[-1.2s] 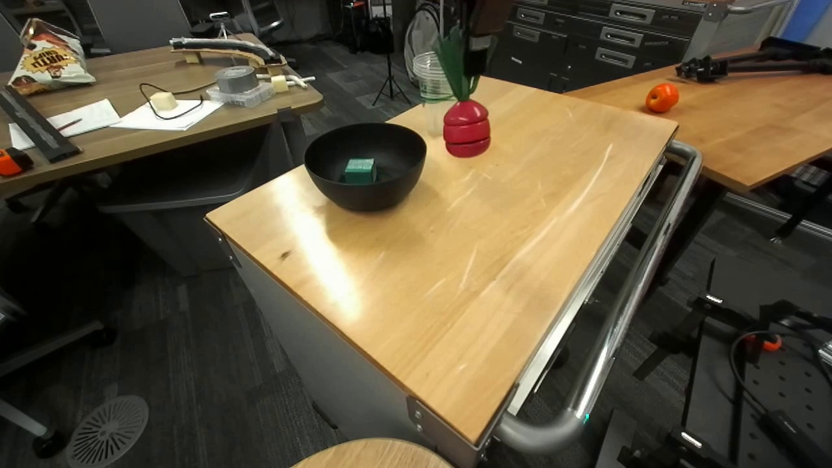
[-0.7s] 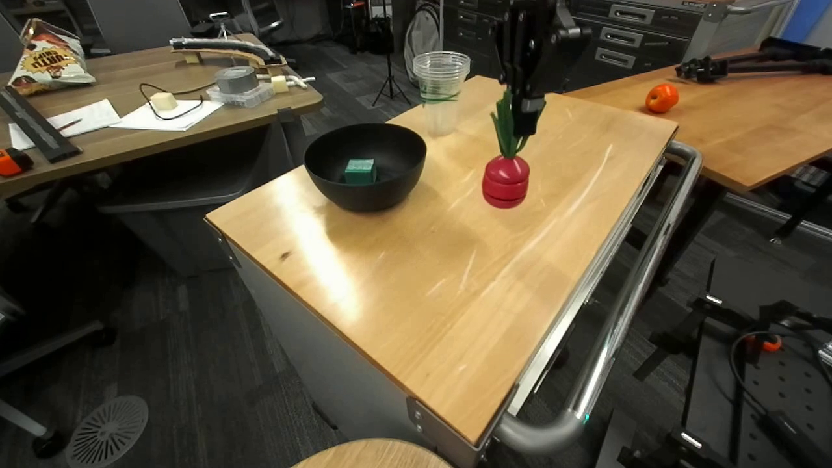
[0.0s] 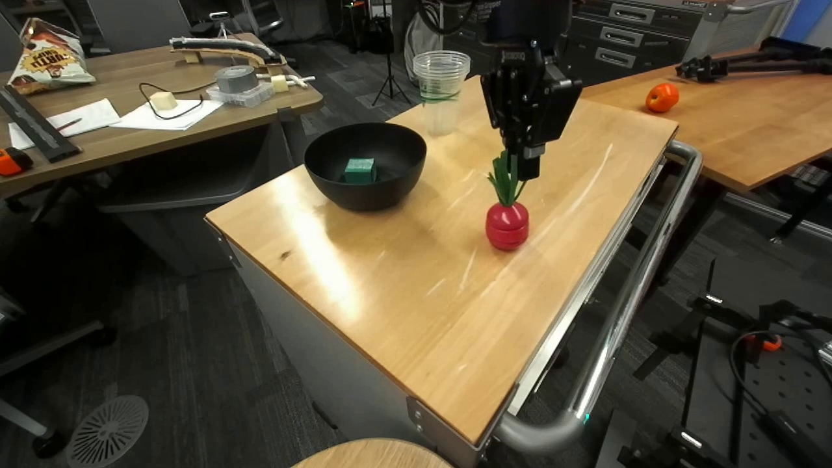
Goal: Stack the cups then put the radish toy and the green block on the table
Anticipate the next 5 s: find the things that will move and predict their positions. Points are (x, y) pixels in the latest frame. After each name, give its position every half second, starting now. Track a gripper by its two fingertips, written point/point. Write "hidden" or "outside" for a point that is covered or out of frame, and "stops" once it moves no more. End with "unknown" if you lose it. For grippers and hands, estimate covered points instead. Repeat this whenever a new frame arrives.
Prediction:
green block: (360, 172) (360, 172) (360, 172) (360, 172) (360, 172) (360, 172) (360, 172) (359, 160) (357, 134) (371, 121) (424, 182)
gripper: (515, 173)/(527, 180) (433, 56)/(468, 83) (344, 38)/(360, 78) (344, 71)/(355, 109) (364, 116)/(375, 152) (378, 137)/(383, 172) (366, 148)/(368, 184) (361, 159)/(360, 185) (362, 156)/(362, 172) (366, 103)/(375, 120) (422, 184)/(444, 203)

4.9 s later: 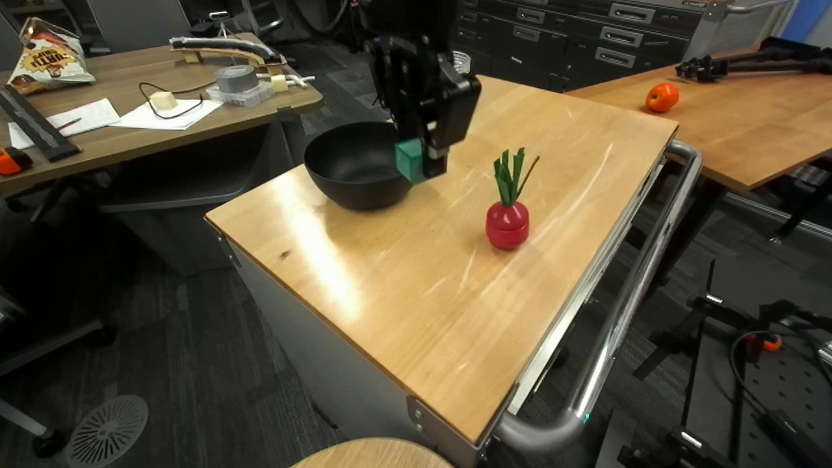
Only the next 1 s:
green block: (417, 159) (442, 245) (449, 266)
gripper: (412, 159)/(433, 176) (435, 242)/(455, 265) (437, 239)/(471, 281)

